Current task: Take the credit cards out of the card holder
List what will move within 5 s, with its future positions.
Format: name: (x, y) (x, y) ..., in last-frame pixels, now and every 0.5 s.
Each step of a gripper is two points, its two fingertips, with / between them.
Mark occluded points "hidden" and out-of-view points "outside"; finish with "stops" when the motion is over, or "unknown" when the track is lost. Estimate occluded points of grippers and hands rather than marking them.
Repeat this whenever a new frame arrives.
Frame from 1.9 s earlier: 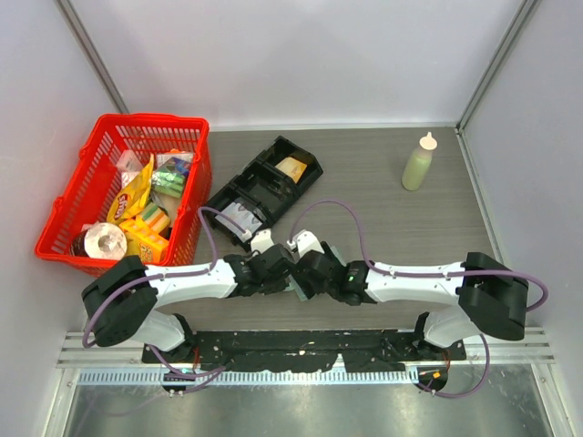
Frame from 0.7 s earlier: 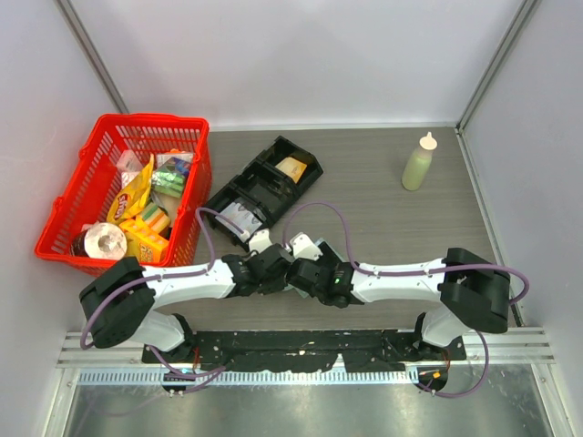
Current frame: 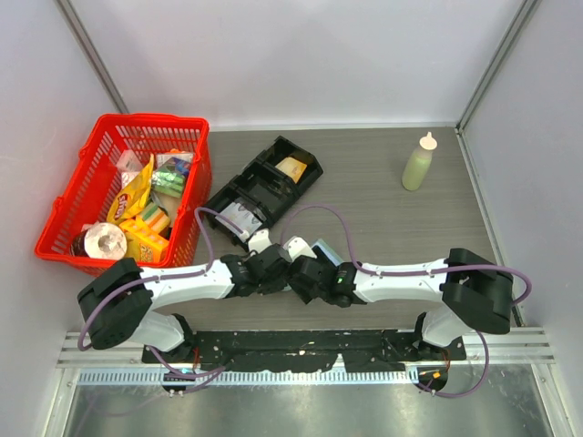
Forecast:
light green card holder: (310, 268) (309, 267) (309, 267) (309, 267) (308, 268) (307, 274) (304, 279) stops
robot's left gripper: (282, 284)/(282, 284) (281, 286)/(281, 286) (282, 288)/(282, 288) (283, 289)/(283, 289) (283, 290)/(283, 290) (269, 290)/(270, 290) (259, 273)/(279, 269) (289, 261)/(301, 258) (301, 269)/(309, 266) stops
robot's right gripper: (303, 287)/(320, 271) (304, 286)/(320, 269) (309, 277)/(326, 263) (313, 262)/(333, 250) (311, 265)/(331, 253) (304, 274)/(322, 262) (315, 258)/(322, 255) (318, 266)/(320, 265) stops

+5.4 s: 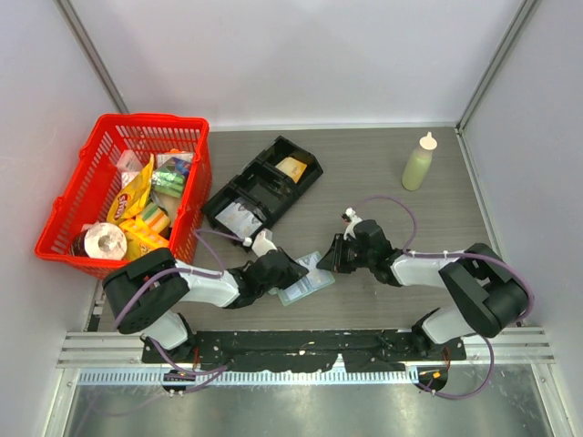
white credit card: (315, 273) (315, 273) (313, 275) (305, 278) (298, 281) stops
robot's left gripper: (307, 270)/(307, 270) (306, 274)/(310, 272) (306, 274)/(306, 274) (297, 278)/(297, 278) (293, 282)/(293, 282) (294, 277)/(294, 277) (299, 278)/(299, 278) (290, 274)/(294, 275) (289, 285)/(290, 285) stops
robot's right gripper: (318, 266)/(319, 267) (316, 264)/(317, 264) (316, 264)/(317, 264) (315, 263)/(316, 263) (321, 264)/(331, 265) (311, 266)/(320, 260) (308, 271)/(313, 264) (310, 271)/(318, 266) (302, 267)/(309, 265) (300, 268)/(306, 267) (303, 268)/(303, 268)

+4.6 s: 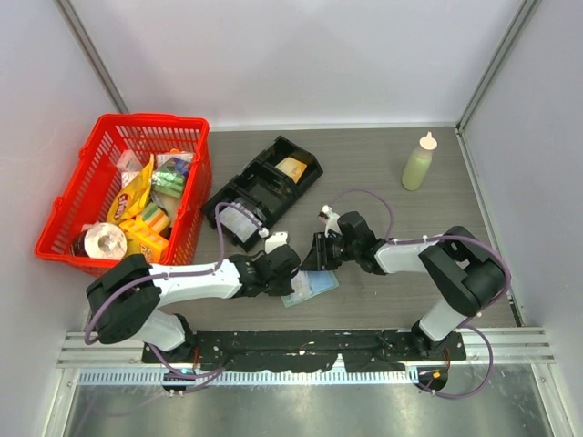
white credit card: (300, 285) (300, 278) (298, 266) (280, 227) (251, 206) (237, 217) (238, 219) (238, 219) hidden (238, 219) (238, 219)
robot's left gripper: (290, 289)/(290, 289) (290, 289)/(290, 289) (265, 240)/(292, 237) (194, 184)/(226, 175) (151, 195)/(187, 181) (142, 193)/(178, 177) (151, 190)/(187, 176) (190, 186)/(226, 181) (252, 229)/(286, 230) (251, 275)/(279, 272) (267, 284)/(274, 282)
robot's right gripper: (301, 269)/(306, 268) (302, 267)/(302, 267) (303, 248)/(303, 248) (296, 211)/(296, 211) (256, 195)/(256, 195) (246, 211)/(247, 211) (258, 213)/(271, 213) (284, 234)/(304, 227) (294, 283)/(311, 270) (293, 293)/(310, 279) (291, 294)/(307, 280)

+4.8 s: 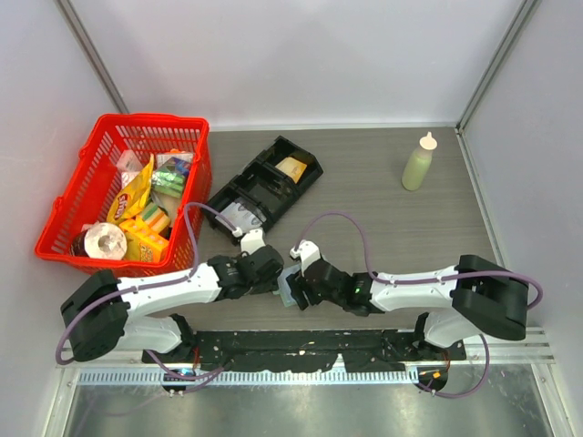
light green card holder: (306, 280) (305, 278) (304, 275) (302, 276) (300, 276) (298, 274) (288, 271) (286, 274) (287, 279) (291, 284) (291, 283)
robot's left gripper: (263, 283)/(275, 281) (268, 288)/(269, 288) (270, 291)/(270, 291) (271, 292)/(271, 292) (269, 294)/(270, 293) (269, 293)/(269, 293) (270, 294)/(271, 294) (272, 297)/(272, 297) (272, 305)/(273, 305) (254, 299)/(255, 299) (253, 288)/(254, 288)
robot's right gripper: (292, 294)/(309, 280) (288, 294)/(305, 280) (298, 286)/(308, 278) (320, 262)/(334, 256) (292, 285)/(308, 269) (288, 294)/(303, 277) (296, 285)/(309, 272) (293, 276)/(307, 264) (302, 260)/(317, 251) (285, 288)/(299, 271) (275, 289)/(290, 274)

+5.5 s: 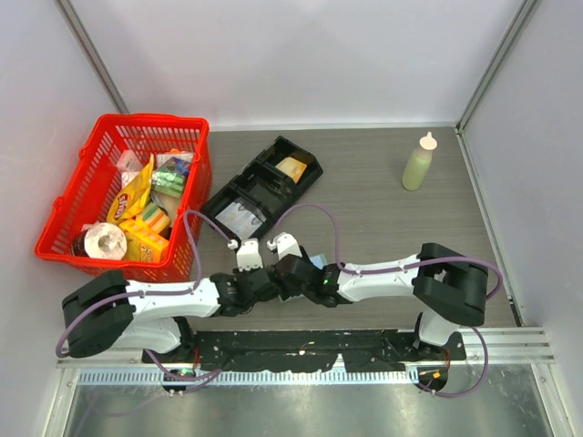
light green card holder: (299, 279) (301, 278) (302, 277) (303, 276) (307, 271) (309, 267) (310, 267) (310, 267) (309, 269) (305, 270) (303, 271)
robot's left gripper: (263, 284)/(264, 284) (265, 282)/(266, 282) (266, 284)/(267, 284) (272, 283)/(272, 283) (273, 285)/(274, 284) (278, 284)/(279, 283) (279, 284)/(280, 284) (280, 284)/(281, 284) (278, 285)/(278, 284) (260, 273)/(271, 270) (291, 255)/(308, 251)
robot's right gripper: (279, 284)/(297, 272) (284, 279)/(302, 268) (285, 283)/(304, 271) (285, 284)/(304, 272) (293, 281)/(307, 272) (302, 268)/(316, 261) (302, 270)/(325, 258) (305, 268)/(329, 254) (298, 276)/(320, 260) (319, 261)/(328, 257) (322, 257)/(323, 257)

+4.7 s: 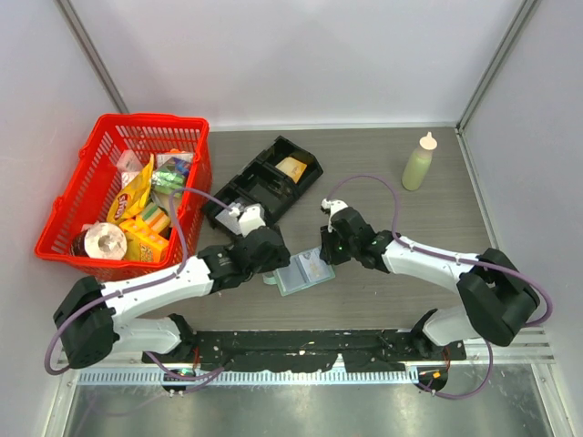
robot's left gripper: (269, 258)/(289, 254) (298, 262)/(311, 259) (300, 269)/(310, 265) (300, 269)/(310, 265) (300, 270)/(309, 266) (301, 270)/(307, 266) (302, 271)/(305, 269) (307, 268)/(308, 267) (305, 269)/(305, 269) (296, 276)/(296, 276) (292, 278)/(301, 273)
robot's right gripper: (321, 256)/(324, 255) (324, 266)/(326, 265) (324, 271)/(326, 271) (323, 265)/(325, 265) (317, 263)/(319, 263) (315, 264)/(317, 264) (315, 265)/(316, 265) (316, 265)/(317, 265) (316, 265)/(317, 265) (317, 265)/(319, 265) (321, 266)/(323, 266)

